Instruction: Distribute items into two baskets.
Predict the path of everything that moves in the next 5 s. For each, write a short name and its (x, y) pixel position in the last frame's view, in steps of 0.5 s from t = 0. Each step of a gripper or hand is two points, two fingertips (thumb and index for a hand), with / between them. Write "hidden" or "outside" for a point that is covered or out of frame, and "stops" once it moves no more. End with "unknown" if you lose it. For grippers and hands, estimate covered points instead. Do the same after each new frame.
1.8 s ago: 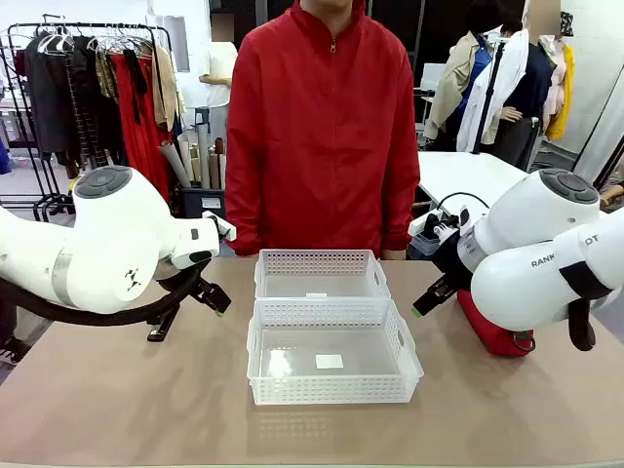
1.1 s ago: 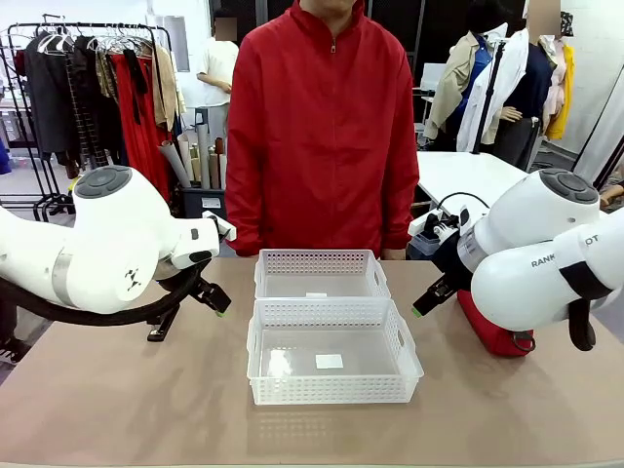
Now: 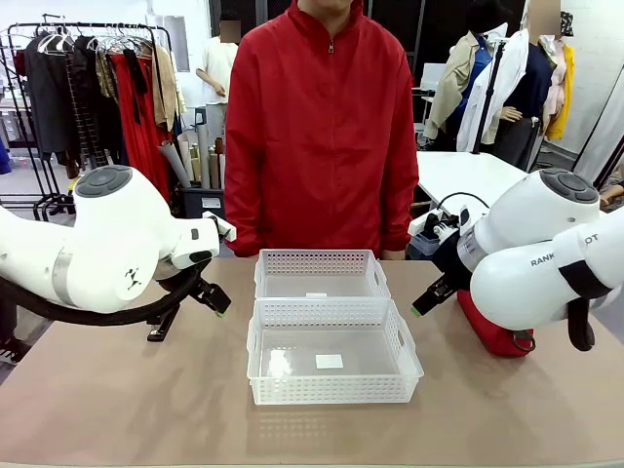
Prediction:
robot's left gripper: (221, 313)/(189, 294) (213, 311)/(178, 293) (229, 279)/(193, 276) (229, 280)/(194, 277) (244, 250)/(210, 263) (244, 173)/(222, 211) (225, 148)/(214, 190) (229, 151)/(217, 192) (218, 121)/(217, 172) (205, 109)/(208, 162) (203, 109)/(208, 163)
robot's right gripper: (444, 290)/(416, 310) (425, 281)/(394, 292) (422, 260)/(392, 255) (423, 261)/(394, 255) (412, 244)/(385, 227) (405, 193)/(388, 157) (419, 190)/(410, 149) (415, 189)/(406, 148) (416, 184)/(414, 133) (428, 168)/(429, 114) (433, 158)/(439, 101)

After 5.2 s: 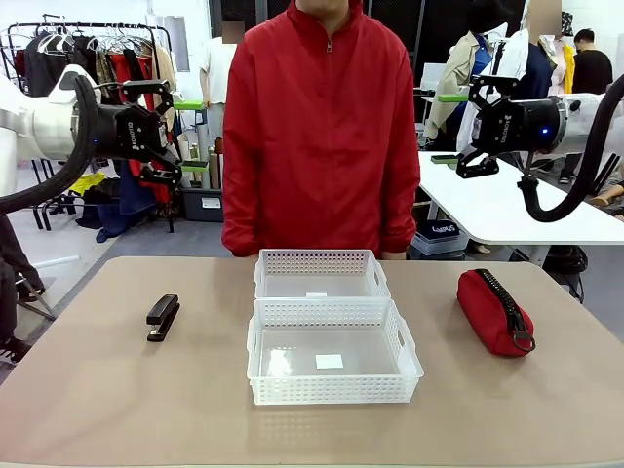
hand on the right: (382, 271)/(389, 285) (382, 271)/(389, 285) (382, 271)/(389, 285) (380, 267)/(385, 280) (387, 245)/(389, 257) (427, 236)/(457, 256) (435, 233)/(472, 257) (434, 233)/(472, 257) (433, 237)/(469, 262) stops
robot's right gripper: (434, 157)/(440, 101) (433, 159)/(438, 103) (433, 159)/(438, 103) (433, 159)/(439, 103) (433, 159)/(439, 103) (433, 159)/(439, 103) (433, 159)/(439, 103) (433, 159)/(439, 103) (430, 185)/(421, 135) (466, 232)/(429, 202) (500, 252)/(454, 241)

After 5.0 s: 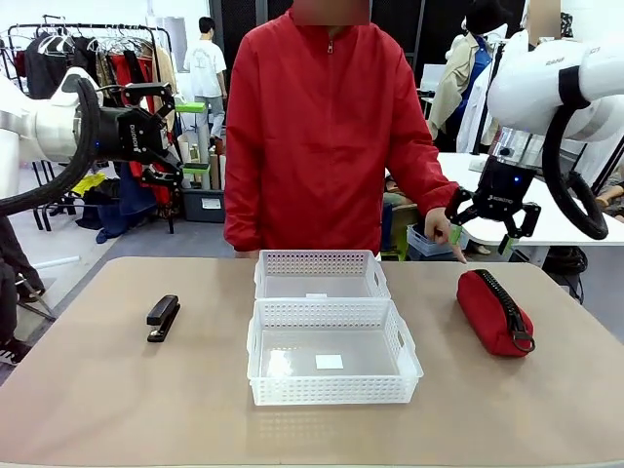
red zippered pencil pouch: (495, 313) (495, 313) (495, 313) (495, 313) (495, 313) (494, 312) (493, 309) (492, 287) (501, 226) (508, 171) (511, 150)
robot's right gripper: (500, 252)/(454, 241) (501, 252)/(456, 242) (516, 275)/(472, 275) (517, 281)/(476, 282) (513, 294)/(475, 295) (501, 298)/(484, 299) (496, 297)/(491, 297) (494, 276)/(489, 276) (505, 212)/(500, 211) (514, 155)/(509, 154) (517, 135)/(511, 134)

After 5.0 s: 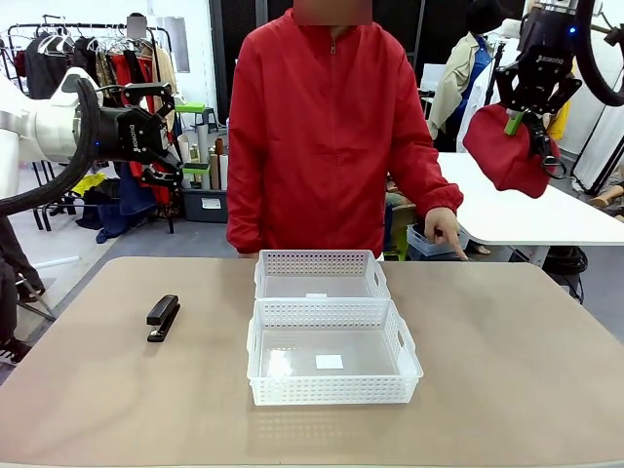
red zippered pencil pouch: (511, 150) (510, 152) (510, 152) (510, 152) (510, 152) (510, 152) (509, 153) (505, 154) (484, 158) (449, 163) (416, 169)
hand on the left: (260, 272)/(253, 287) (259, 273)/(251, 288) (258, 274)/(250, 289) (257, 274)/(250, 289) (258, 272)/(250, 287) (257, 270)/(249, 285) (257, 269)/(250, 283) (262, 268)/(255, 282) (266, 263)/(257, 275) (268, 255)/(257, 264) (276, 237)/(263, 236)
hand on the right: (430, 238)/(467, 260) (402, 241)/(413, 251) (381, 257)/(385, 267) (380, 257)/(383, 268) (376, 220)/(381, 241) (371, 235)/(383, 266) (369, 235)/(381, 267) (369, 229)/(379, 262) (370, 228)/(379, 257) (372, 230)/(380, 254) (376, 232)/(381, 252)
robot's right gripper: (517, 135)/(511, 134) (516, 136)/(511, 135) (516, 136)/(511, 135) (516, 136)/(511, 135) (516, 136)/(511, 135) (516, 136)/(511, 135) (516, 136)/(511, 135) (516, 136)/(510, 136) (495, 140)/(491, 140) (462, 143)/(459, 145) (420, 154)/(419, 156)

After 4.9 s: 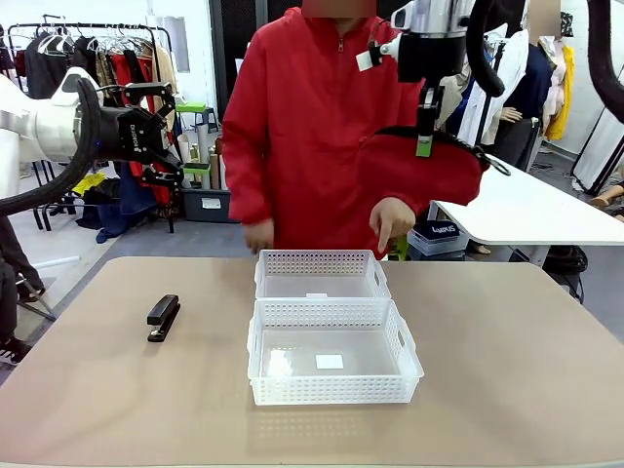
red zippered pencil pouch: (422, 167) (394, 177) (380, 184) (379, 186) (378, 187) (378, 187) (377, 187) (377, 187) (376, 190) (368, 196) (352, 222)
hand on the left: (270, 249)/(256, 255) (302, 192)/(291, 156) (310, 158)/(299, 104) (304, 147)/(293, 94) (309, 146)/(296, 93) (301, 148)/(291, 96) (294, 140)/(272, 111) (288, 253)/(284, 286) (292, 250)/(289, 286) stops
hand on the right: (374, 231)/(380, 252) (381, 237)/(382, 254) outside outside outside outside outside outside (380, 253)/(382, 265) (380, 254)/(382, 267) outside
robot's right gripper: (426, 152)/(425, 154) (397, 164)/(397, 166) (381, 173)/(382, 175) (382, 175)/(383, 177) (382, 175)/(383, 177) (382, 175)/(383, 177) (382, 175)/(383, 177) (382, 175)/(383, 177) (382, 176)/(383, 178) (374, 180)/(375, 182) (356, 210)/(357, 212)

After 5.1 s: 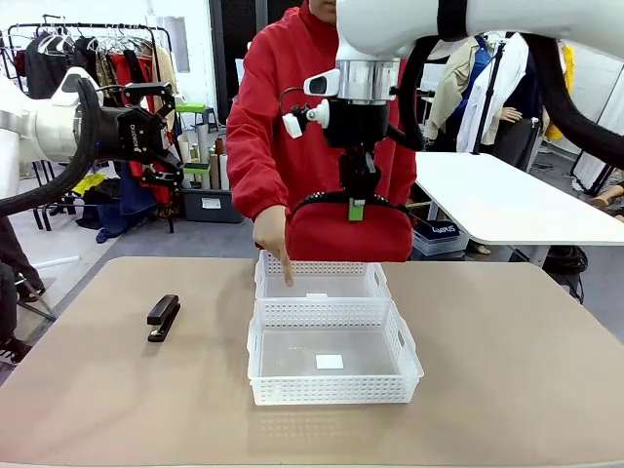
red zippered pencil pouch: (349, 228) (341, 260) (347, 293) (354, 309) (357, 311) (341, 328) (326, 340) (319, 348) stops
robot's right gripper: (354, 216)/(355, 218) (344, 244)/(346, 246) (347, 282)/(350, 285) (361, 295)/(363, 298) (359, 294)/(361, 298) (344, 313)/(345, 316) (329, 325)/(330, 328) (321, 334)/(322, 337) (319, 329)/(322, 344) (317, 317)/(322, 345) (318, 309)/(321, 337)

